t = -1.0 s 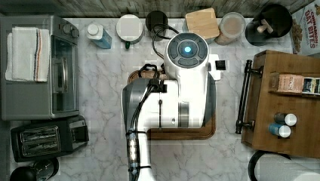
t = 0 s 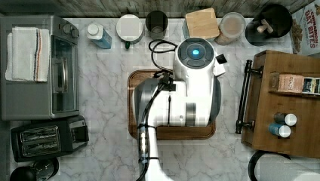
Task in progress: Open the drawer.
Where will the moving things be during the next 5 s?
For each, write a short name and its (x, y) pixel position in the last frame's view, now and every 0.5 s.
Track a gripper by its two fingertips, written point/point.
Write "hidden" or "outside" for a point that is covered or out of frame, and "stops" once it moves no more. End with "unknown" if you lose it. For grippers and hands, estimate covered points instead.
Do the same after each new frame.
gripper: (200, 92)/(176, 83) (225, 86)/(202, 78) (254, 82)/(229, 75) (256, 83)/(231, 79) (252, 87)/(228, 83) (259, 97)/(236, 93) (265, 102)/(243, 96) (259, 101)/(237, 94) (252, 98)/(231, 91) (249, 99)/(228, 93) (248, 103)/(228, 97)

